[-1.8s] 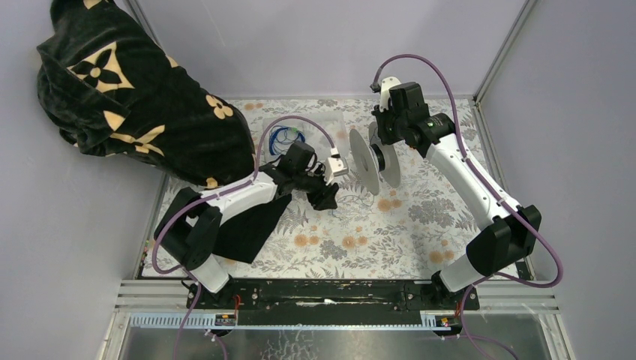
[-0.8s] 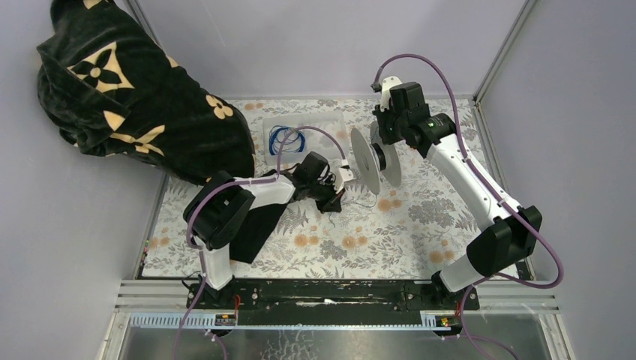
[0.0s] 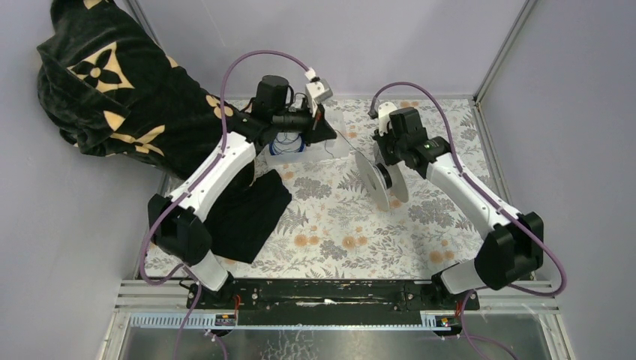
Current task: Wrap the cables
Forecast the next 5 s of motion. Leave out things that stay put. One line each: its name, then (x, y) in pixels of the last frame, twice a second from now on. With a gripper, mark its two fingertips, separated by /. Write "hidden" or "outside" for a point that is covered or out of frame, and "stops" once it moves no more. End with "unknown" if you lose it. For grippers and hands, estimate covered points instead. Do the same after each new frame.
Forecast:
white plastic spool: (383, 177) (369, 167) (357, 157) (354, 156) (354, 159) (358, 162) (360, 162) (362, 162) (360, 166) (351, 174) (346, 178)
thin blue cable: (350, 146) (341, 149) (333, 153) hidden hidden hidden hidden hidden hidden hidden hidden
robot's left gripper: (337, 134)/(337, 134) (323, 135)/(323, 135) (330, 156)/(330, 156) (335, 150)/(335, 150) (339, 154)/(339, 154) (339, 155)/(340, 159) (330, 146)/(332, 152) (317, 136)/(319, 144) (302, 128)/(310, 139) (293, 131)/(306, 144) (268, 120)/(289, 130)
robot's right gripper: (384, 153)/(384, 153) (369, 148)/(369, 147) (364, 131)/(364, 131) (362, 127)/(362, 127) (362, 130)/(362, 130) (368, 131)/(368, 131) (372, 131)/(372, 131) (377, 135)/(377, 135) (371, 142)/(371, 142) (363, 155)/(363, 155) (359, 158)/(359, 158)

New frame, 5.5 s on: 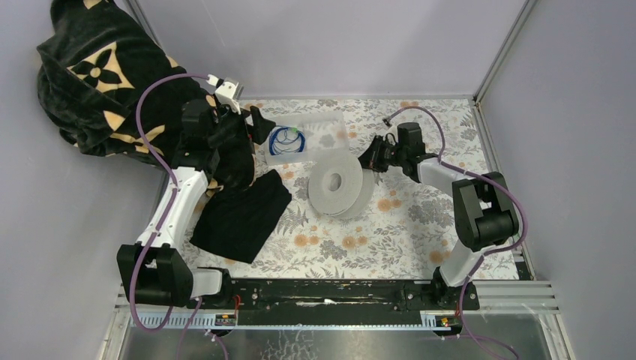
thin blue cable: hidden hidden hidden hidden (360, 189) (364, 187) (375, 189) (379, 191) (379, 193) (376, 192) (368, 181)
robot's left gripper: (252, 112)/(275, 121) (256, 115)/(278, 124) (260, 119)/(281, 130) (263, 122)/(282, 132) (265, 125)/(284, 135) (282, 160)/(298, 172) (286, 162)/(301, 175) (286, 161)/(301, 175) (287, 155)/(302, 168) stops
robot's right gripper: (353, 165)/(353, 165) (350, 170)/(350, 171) (348, 172)/(352, 174) (353, 173)/(358, 176) (359, 169)/(365, 173) (370, 166)/(377, 170) (372, 167)/(379, 171) (382, 159)/(392, 160) (388, 186)/(398, 188) (386, 187)/(387, 188) (366, 164)/(366, 164)

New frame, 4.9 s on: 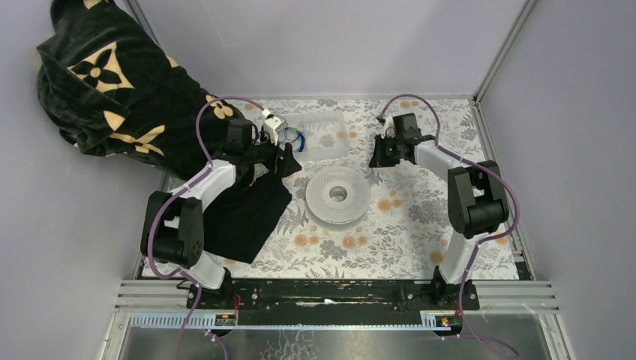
thin blue cable: (370, 182) (356, 178) (338, 179) (332, 182) (338, 180) (351, 186) (363, 191) (367, 192) (352, 184) (335, 185) (329, 187)
robot's left gripper: (287, 154)/(302, 167) (288, 155)/(303, 166) (286, 158)/(302, 167) (287, 160)/(304, 168) (285, 160)/(301, 171) (284, 160)/(299, 173) (282, 160)/(298, 174) (282, 161)/(297, 177) (284, 163)/(298, 178) (280, 172)/(296, 182) (286, 170)/(300, 174)
robot's right gripper: (370, 166)/(370, 166) (344, 163)/(344, 163) (325, 168)/(325, 168) (317, 173)/(317, 173) (329, 168)/(329, 168) (353, 164)/(353, 164) (366, 183)/(366, 183) (370, 184)/(370, 184) (352, 168)/(352, 168) (323, 173)/(323, 173) (314, 180)/(315, 179)

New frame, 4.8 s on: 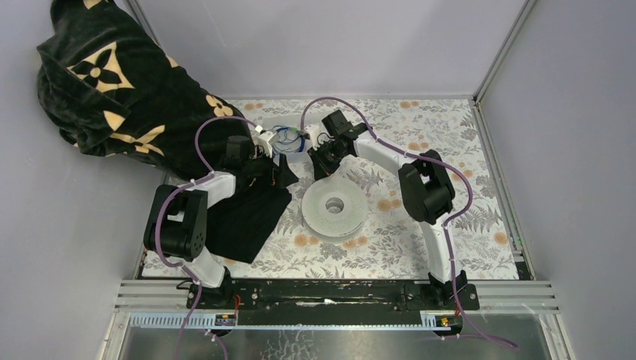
white plastic spool: (335, 209) (335, 209) (335, 209) (335, 209) (335, 209) (335, 209) (339, 208) (345, 202) (348, 198) stops
thin blue cable: (330, 187) (327, 188) (324, 188) (321, 187) (314, 190) (309, 198) (310, 205) (317, 211) hidden hidden hidden
robot's left gripper: (284, 171)/(298, 178) (295, 170)/(304, 167) (306, 169)/(311, 167) (311, 171)/(311, 171) (305, 178)/(305, 178) (304, 189)/(304, 189) (306, 200)/(306, 200) (310, 209)/(310, 209) (325, 221)/(325, 221) (333, 227)/(333, 227) (334, 229)/(334, 229)
robot's right gripper: (316, 179)/(316, 179) (312, 182)/(312, 181) (311, 182)/(311, 182) (311, 183)/(311, 182) (311, 179)/(317, 171) (331, 202)/(337, 190) (333, 218)/(338, 206) (337, 206)/(347, 195) stops

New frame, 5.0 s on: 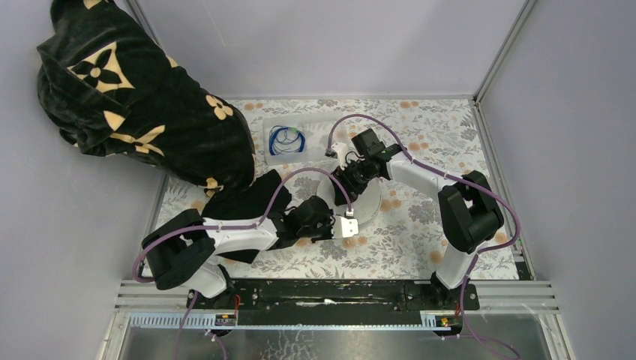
robot's left gripper: (334, 229)/(334, 229) (335, 231)/(335, 233) (336, 227)/(336, 235) (334, 227)/(332, 244) (326, 223)/(323, 245) (319, 204)/(320, 232) (336, 205)/(330, 233) (342, 205)/(335, 231) (347, 201)/(340, 225) (348, 205)/(340, 230) (341, 206)/(328, 229)
robot's right gripper: (337, 203)/(345, 192) (337, 203)/(345, 192) (337, 203)/(345, 192) (337, 203)/(346, 192) (338, 205)/(346, 194) (339, 197)/(347, 186) (362, 187)/(372, 177) stops

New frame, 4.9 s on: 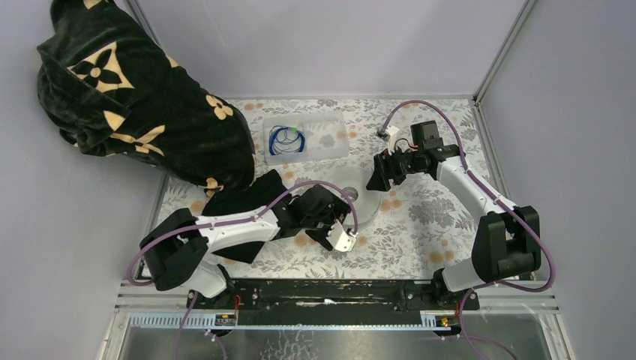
robot's left gripper: (342, 205)/(330, 229) (342, 204)/(329, 226) (344, 203)/(334, 222) (344, 204)/(337, 220) (344, 199)/(335, 222) (334, 203)/(324, 228) (330, 197)/(323, 223) (335, 198)/(328, 222) (338, 193)/(331, 215) (335, 198)/(325, 222) (326, 194)/(325, 222)

